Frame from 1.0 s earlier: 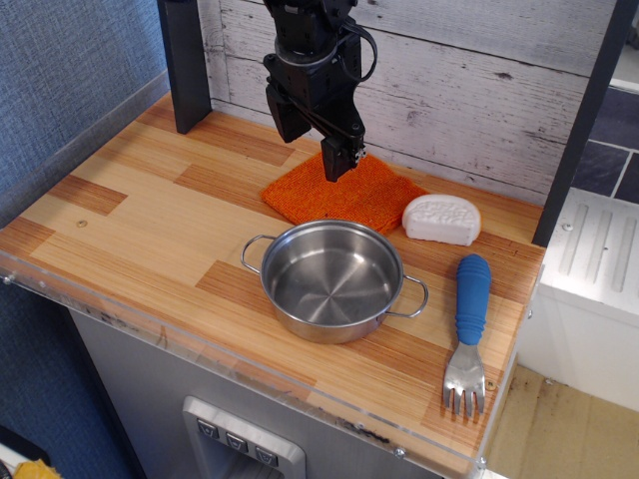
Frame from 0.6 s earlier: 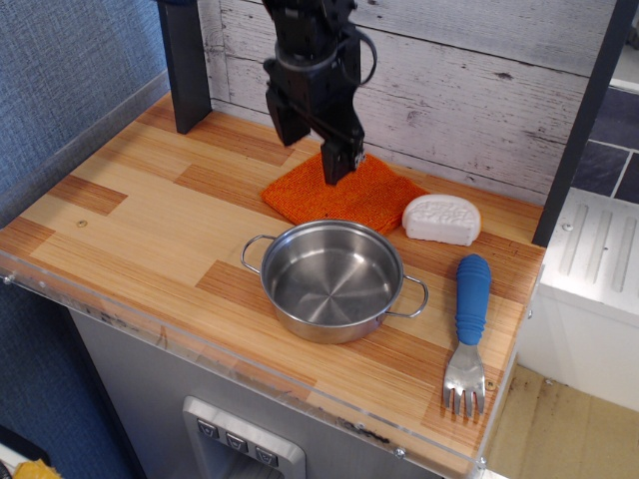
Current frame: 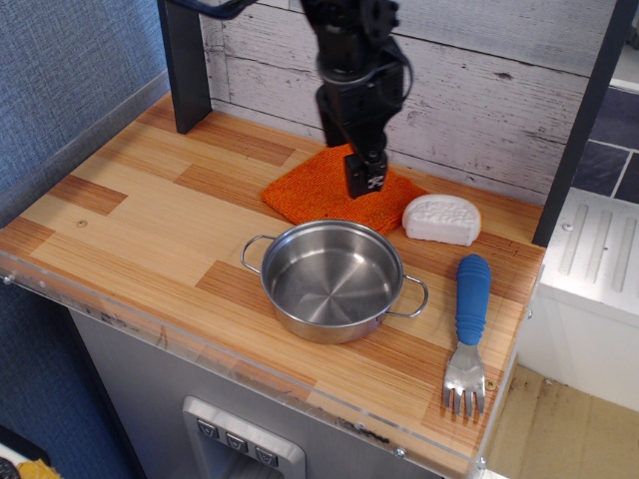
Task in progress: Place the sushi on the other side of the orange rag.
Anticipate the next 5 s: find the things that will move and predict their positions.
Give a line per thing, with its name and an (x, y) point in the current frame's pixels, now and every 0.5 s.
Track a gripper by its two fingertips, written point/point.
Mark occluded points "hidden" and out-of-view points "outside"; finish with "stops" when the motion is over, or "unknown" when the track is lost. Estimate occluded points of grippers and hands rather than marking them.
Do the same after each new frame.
white toy sushi: (441, 220) (441, 220) (441, 220) (442, 221) (445, 223) (449, 222) (406, 182) (314, 142) (239, 131) (229, 150) (230, 155)
black robot gripper: (361, 196)/(335, 146) (415, 193)/(415, 146) (446, 217)/(455, 169) (438, 244)/(447, 198) (440, 249)/(448, 209) (444, 247)/(451, 215) (402, 206)/(408, 177) (312, 167)/(315, 140) (242, 155)/(235, 129) (232, 172)/(224, 144) (236, 181)/(219, 140)

